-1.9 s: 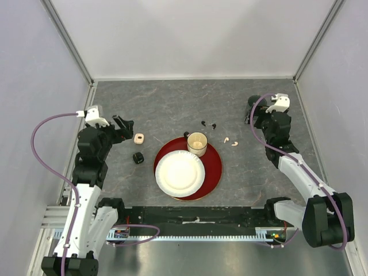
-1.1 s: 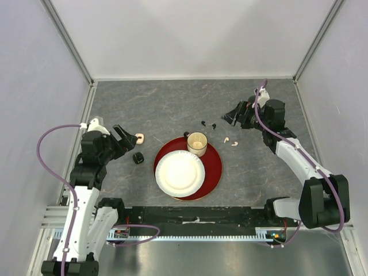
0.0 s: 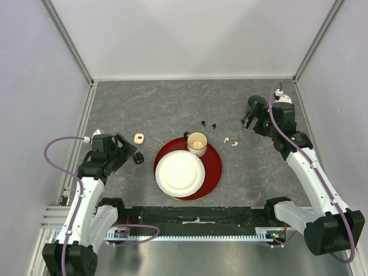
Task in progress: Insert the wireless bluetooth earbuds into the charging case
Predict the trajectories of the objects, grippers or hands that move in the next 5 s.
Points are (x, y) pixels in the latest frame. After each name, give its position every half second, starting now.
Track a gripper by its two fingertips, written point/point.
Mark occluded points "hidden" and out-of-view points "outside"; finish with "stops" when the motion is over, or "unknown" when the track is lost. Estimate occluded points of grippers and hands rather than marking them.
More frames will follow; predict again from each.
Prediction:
cream charging case: (139, 139) (139, 139) (139, 139) (139, 139) (138, 139) (141, 139) (164, 130) (185, 137) (196, 139) (198, 139) (199, 139)
robot's left gripper: (122, 162)/(135, 148) (126, 145)/(141, 136) (124, 138)/(140, 135) (129, 139)/(143, 137) (133, 141)/(144, 140) (136, 141)/(145, 140) (159, 125)/(167, 129) (183, 138)/(189, 145) (193, 143)/(198, 152) (196, 140)/(201, 149) (196, 140)/(201, 149)
robot's right gripper: (242, 120)/(260, 126) (238, 125)/(255, 129) (237, 126)/(254, 129) (237, 127)/(254, 130) (236, 128)/(253, 132) (236, 129)/(253, 132) (225, 130)/(239, 133) (207, 134)/(219, 134) (198, 139)/(207, 138) (195, 143)/(202, 142) (196, 142)/(203, 141)

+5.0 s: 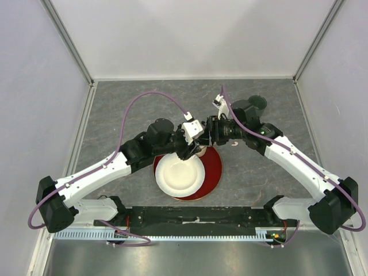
cream charging case: (199, 139) (199, 139) (199, 139) (198, 139) (197, 138) (200, 131) (202, 126) (202, 124) (200, 125) stops
robot's left gripper: (196, 140)/(201, 149) (196, 140)/(201, 149) (195, 139)/(201, 149) (195, 139)/(200, 148) (194, 138)/(200, 147) (188, 133)/(199, 150) (173, 124)/(187, 135) (188, 127)/(191, 133) (193, 127)/(193, 132) (195, 126)/(195, 130) (197, 127)/(197, 129)
robot's right gripper: (196, 142)/(203, 141) (197, 141)/(201, 140) (197, 142)/(201, 141) (198, 142)/(200, 141) (198, 140)/(200, 140) (202, 133)/(204, 133) (205, 125)/(207, 125) (204, 125)/(205, 124) (202, 125)/(204, 124) stops

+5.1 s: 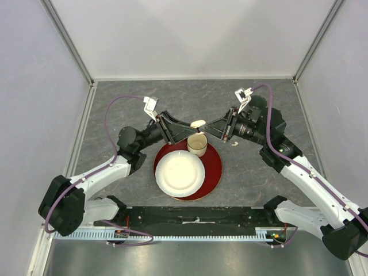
robot's right gripper: (201, 127)/(202, 126) (201, 127)/(202, 126) (201, 127)/(202, 126) (200, 127)/(204, 124) (198, 121)/(206, 121) (196, 119)/(201, 128) (195, 122)/(197, 135) (194, 122)/(195, 132) (194, 124)/(195, 132) (195, 122)/(195, 129) (197, 119)/(197, 127)

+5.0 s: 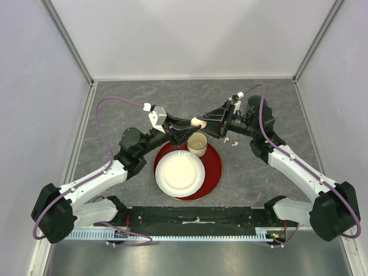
cream charging case: (198, 123) (198, 124) (197, 124) (198, 125) (198, 125) (198, 126) (189, 135) (191, 140) stops
robot's left gripper: (197, 122)/(200, 127) (202, 123)/(205, 128) (203, 123)/(206, 128) (203, 123)/(206, 129) (203, 124)/(206, 129) (203, 126)/(206, 130) (195, 132)/(197, 137) (196, 138)/(198, 144) stops
robot's right gripper: (197, 119)/(196, 127) (196, 122)/(196, 130) (197, 121)/(195, 129) (198, 120)/(196, 128) (199, 120)/(196, 129) (197, 119)/(197, 131) (206, 117)/(214, 117) (202, 131)/(211, 124) (198, 139)/(205, 132) (196, 143)/(203, 136) (193, 142)/(201, 136)

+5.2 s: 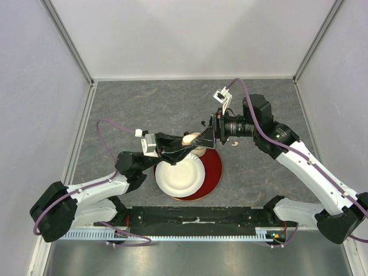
cream charging case: (190, 140) (189, 141) (184, 141) (170, 145) (164, 147) stops
robot's left gripper: (196, 139)/(198, 145) (195, 141)/(197, 147) (190, 142)/(192, 148) (176, 144)/(178, 150) (172, 145)/(174, 151) stops
robot's right gripper: (193, 141)/(199, 135) (190, 136)/(197, 130) (196, 125)/(204, 119) (226, 118)/(239, 124) (237, 132)/(248, 141) (237, 137)/(246, 145) (235, 138)/(243, 145) (235, 139)/(242, 145) (235, 140)/(241, 145) stops

